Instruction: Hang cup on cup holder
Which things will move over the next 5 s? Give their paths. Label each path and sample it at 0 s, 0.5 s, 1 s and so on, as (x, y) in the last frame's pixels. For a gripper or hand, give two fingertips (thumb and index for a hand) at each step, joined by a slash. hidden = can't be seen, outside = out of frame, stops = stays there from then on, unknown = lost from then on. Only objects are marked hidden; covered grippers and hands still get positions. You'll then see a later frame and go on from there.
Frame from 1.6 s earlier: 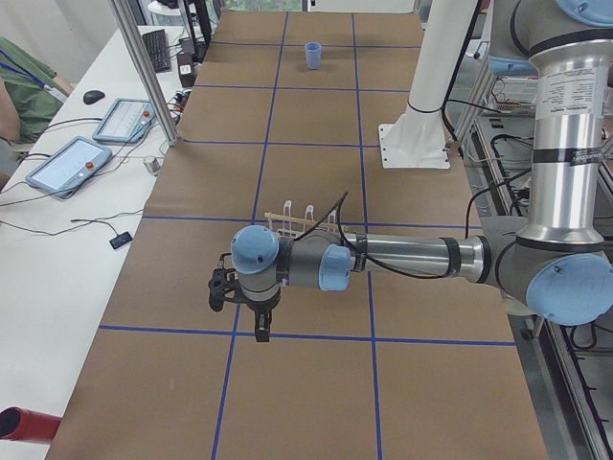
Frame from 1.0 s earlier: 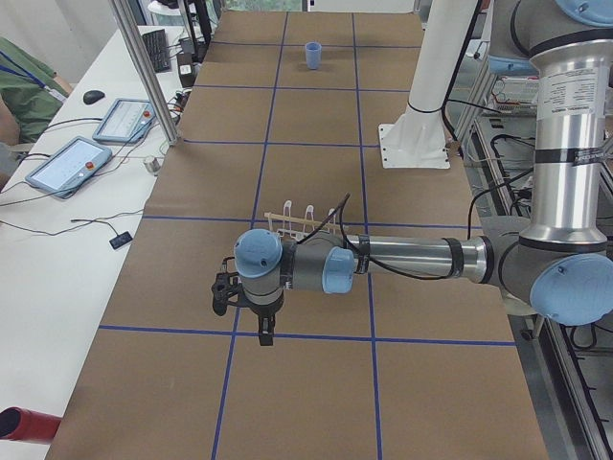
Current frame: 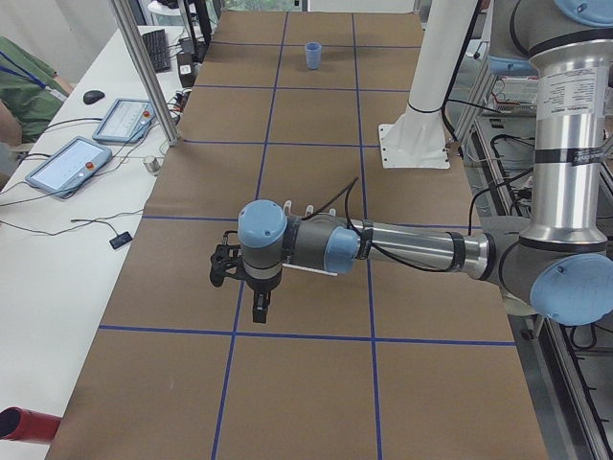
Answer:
light blue cup: (313, 56) (313, 56) (313, 56) (313, 56) (312, 55) (309, 53) (305, 52) (296, 48) (283, 44) (283, 39) (294, 34)
robot's left gripper: (261, 316)/(267, 282) (261, 313)/(267, 279) (261, 313)/(267, 280) (263, 315)/(268, 282) (263, 315)/(269, 282) (263, 315)/(268, 281) (261, 312)/(267, 279) (244, 295)/(253, 262) (230, 259)/(237, 228) (238, 210)/(243, 179) (252, 155)/(253, 124)
robot's right gripper: (297, 8)/(294, 0) (301, 29)/(295, 23) (306, 38)/(300, 33) (310, 47)/(303, 41) (312, 49)/(305, 44) (310, 50)/(308, 48) (306, 47)/(306, 47) (293, 41)/(293, 41) (283, 37)/(283, 37) (285, 36)/(285, 36) (296, 37)/(295, 37)

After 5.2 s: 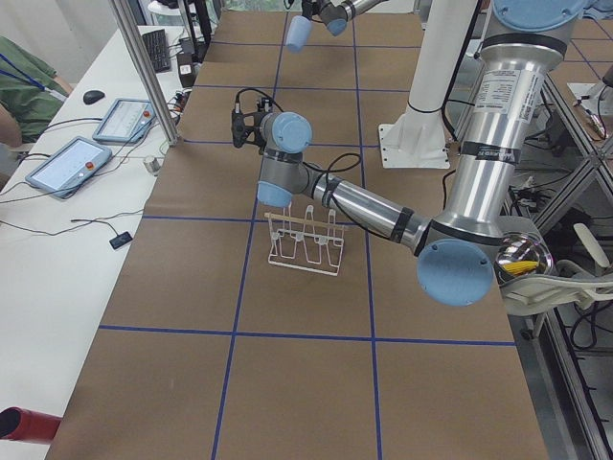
light blue cup: (298, 33) (309, 32) (321, 31) (332, 31) (334, 31) (337, 31) stops
robot's left gripper: (259, 141)/(258, 110) (284, 101)/(279, 72) (310, 71)/(303, 44) (323, 63)/(316, 37) (332, 60)/(325, 35) (338, 59)/(331, 33) (341, 56)/(333, 31) (345, 56)/(337, 31) stops
robot's right gripper: (300, 36)/(300, 37) (315, 37)/(315, 38) (327, 38)/(326, 40) (332, 39)/(332, 40) (334, 39)/(334, 41) (337, 41)/(337, 42) stops

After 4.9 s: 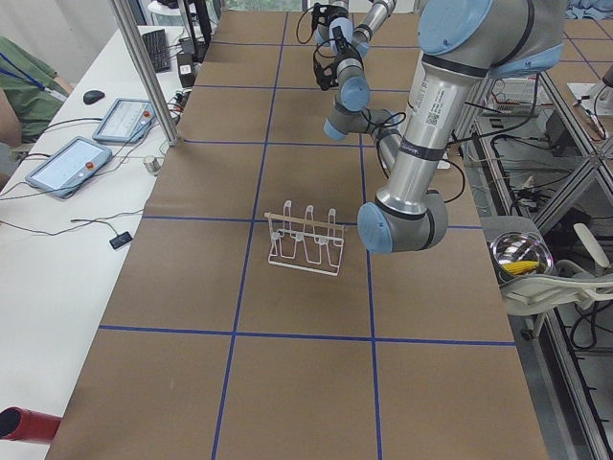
light blue cup: (341, 34) (338, 34) (335, 35) (333, 35) hidden hidden hidden (262, 146) (269, 160) (276, 173) (282, 185)
hand on the right: outside outside outside outside outside outside outside (53, 63)/(58, 66) (49, 60)/(50, 58) (46, 57)/(42, 50) (43, 55)/(35, 43)
robot's left gripper: (346, 54)/(338, 30) (345, 51)/(339, 33) (347, 49)/(341, 31) (330, 55)/(325, 35) (298, 72)/(294, 51) (273, 96)/(272, 74) (260, 127)/(260, 107) (263, 150)/(266, 133) (272, 168)/(274, 152) (279, 179)/(281, 164) (281, 184)/(283, 170)
robot's right gripper: (339, 44)/(339, 45) (342, 40)/(340, 50) (341, 30)/(337, 54) (311, 24)/(308, 43) (273, 24)/(273, 29) (265, 19)/(265, 13) (277, 14)/(274, 2) (292, 16)/(289, 5) (304, 15)/(301, 6) stops

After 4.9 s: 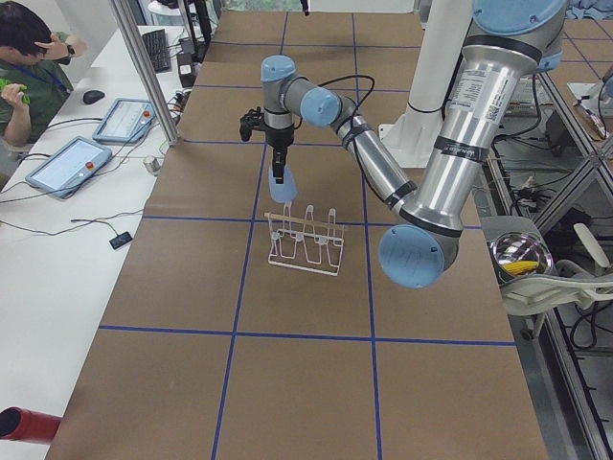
light blue cup: (282, 184) (282, 189) (283, 194) (281, 198) (281, 201) (284, 205) (287, 209) stops
hand on the left: (22, 94)/(25, 87) (15, 88)/(16, 81) (7, 82)/(7, 75) outside outside outside outside outside outside outside outside
robot's left gripper: (280, 183)/(283, 169) (281, 188)/(284, 174) (281, 193)/(284, 180) (278, 197)/(281, 183) (276, 202)/(280, 189) (279, 202)/(284, 184) (274, 190)/(281, 171) (247, 221)/(258, 198) (225, 291)/(237, 259) (240, 322)/(250, 288) (244, 335)/(255, 301)

